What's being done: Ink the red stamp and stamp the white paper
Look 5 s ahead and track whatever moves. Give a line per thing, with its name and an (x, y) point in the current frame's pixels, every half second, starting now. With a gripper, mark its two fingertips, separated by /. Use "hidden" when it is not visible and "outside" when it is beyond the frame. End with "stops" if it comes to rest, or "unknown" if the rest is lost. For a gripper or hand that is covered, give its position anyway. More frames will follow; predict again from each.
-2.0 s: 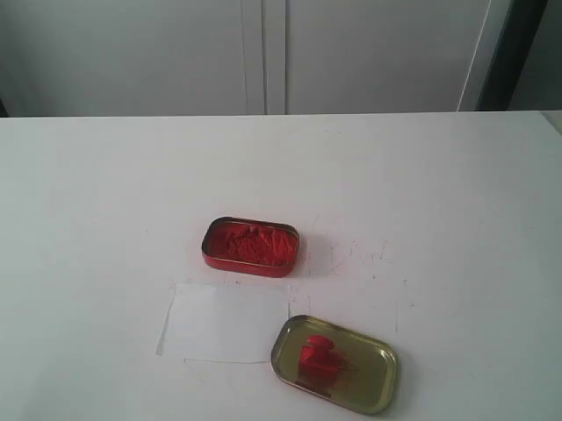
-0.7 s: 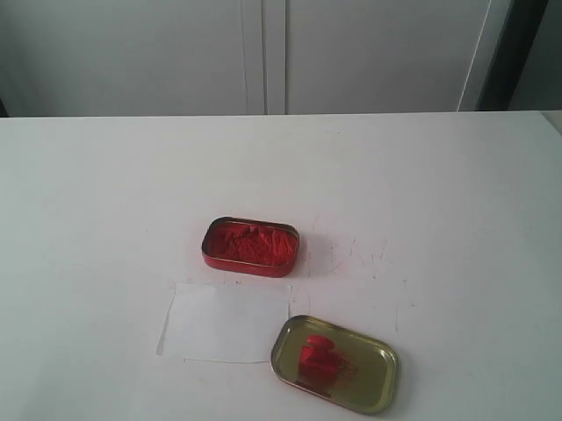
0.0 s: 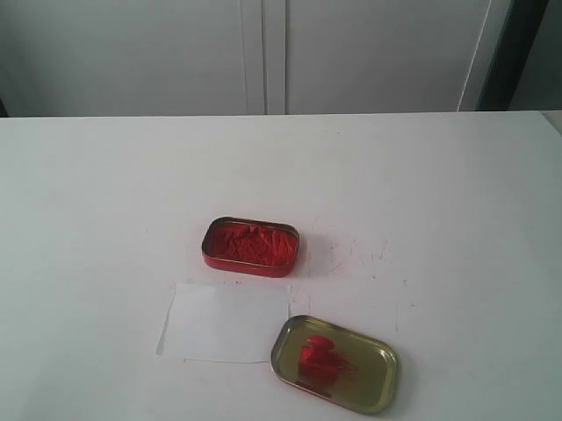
robot's right gripper: outside outside outside (526, 222)/(526, 222) (452, 250)/(452, 250) (336, 297)/(336, 297) (318, 329)/(318, 328) (308, 335)/(314, 317) (316, 353)/(319, 314) (319, 369)/(322, 331) (316, 370)/(318, 333)

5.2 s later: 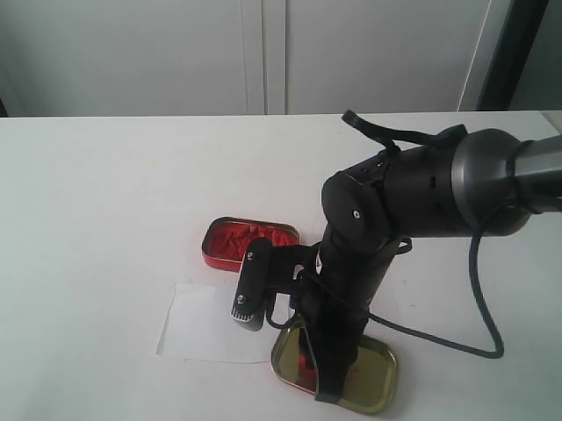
red stamp: (319, 360) (319, 359) (319, 358) (317, 349) (297, 304) (279, 266) (267, 243) (268, 241) (271, 242) (272, 239) (265, 233)
robot's right gripper: (315, 369)/(318, 332) (316, 373)/(318, 341) (318, 370)/(319, 348) (321, 371)/(325, 349) (295, 332)/(306, 316) (262, 269)/(276, 256) (257, 248)/(269, 239) (259, 237)/(272, 231) (271, 239)/(279, 236) (269, 236)/(277, 233) (258, 224)/(266, 222)

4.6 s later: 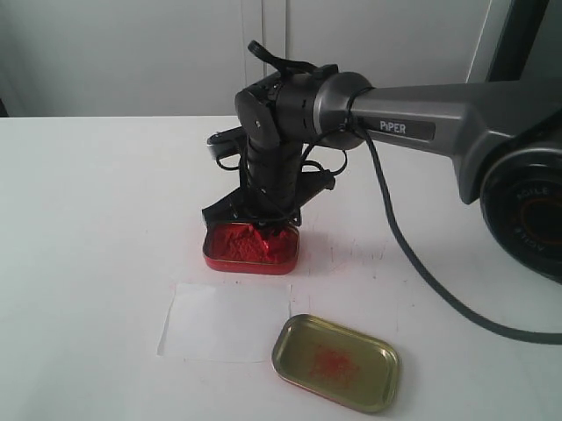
red stamp: (271, 239) (263, 232) (264, 236) (265, 241) (266, 246) (271, 243) (264, 234) (262, 229) (265, 230) (253, 236) (238, 257)
robot's right gripper: (265, 234)/(274, 232) (259, 230)/(268, 227) (264, 250)/(272, 248) (264, 254)/(273, 251) (264, 247)/(272, 244) (267, 241)/(275, 239) (259, 230)/(268, 229) (256, 223)/(264, 222) (261, 225)/(270, 223) (244, 227)/(253, 225) (210, 254)/(220, 250)

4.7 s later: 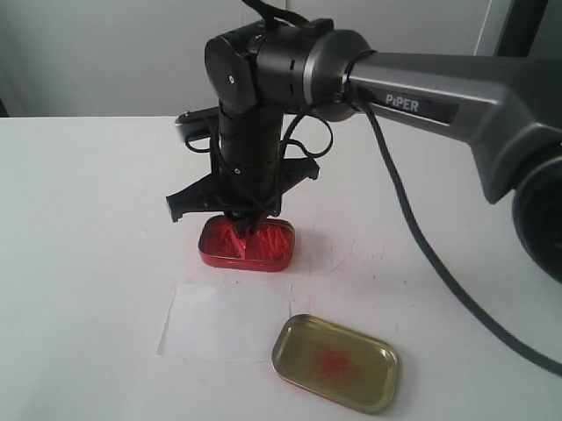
red stamp: (243, 238) (235, 271) (227, 303) (225, 316) (226, 314) (227, 313) stops
robot's right gripper: (238, 234)/(248, 231) (203, 262)/(213, 258) (218, 302)/(228, 299) (223, 308)/(233, 304) (219, 305)/(229, 301) (222, 305)/(232, 301) (230, 319)/(239, 315) (229, 318)/(239, 314) (230, 322)/(239, 318) (228, 318)/(238, 314) (228, 312)/(237, 308)

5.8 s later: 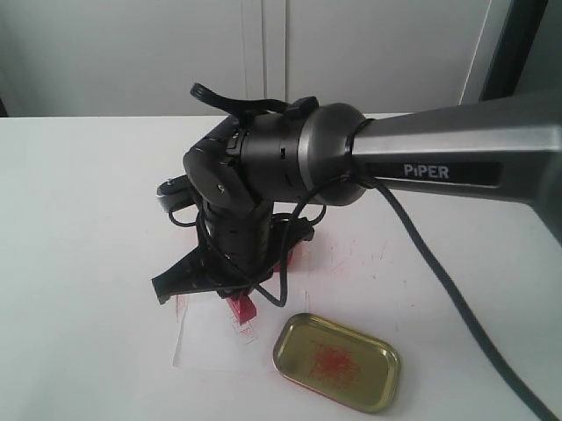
red stamp: (240, 303) (236, 300) (240, 286) (269, 271) (311, 252) (324, 241) (325, 243) (326, 250) (333, 253) (338, 255) (338, 255)
robot's right gripper: (234, 292)/(243, 288) (232, 293)/(242, 289) (235, 274)/(245, 272) (260, 260)/(270, 260) (306, 243)/(313, 248) (318, 227)/(324, 232) (315, 236)/(321, 240) (315, 238)/(323, 244) (314, 231)/(334, 246) (341, 218)/(363, 232) (343, 220)/(351, 226)

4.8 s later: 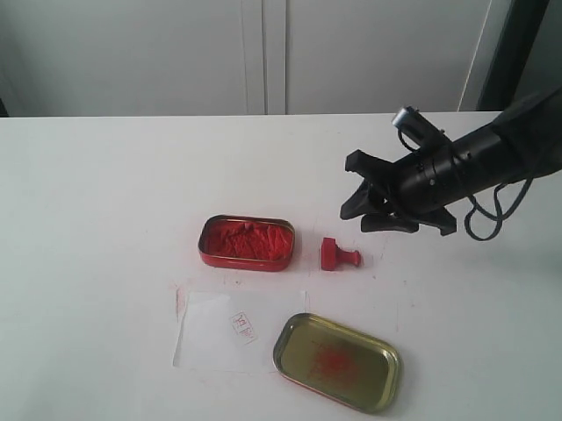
robot's right gripper: (338, 212)/(357, 225) (375, 227)/(376, 227) (465, 216)/(465, 216) (501, 206)/(501, 206) outside outside outside outside stops

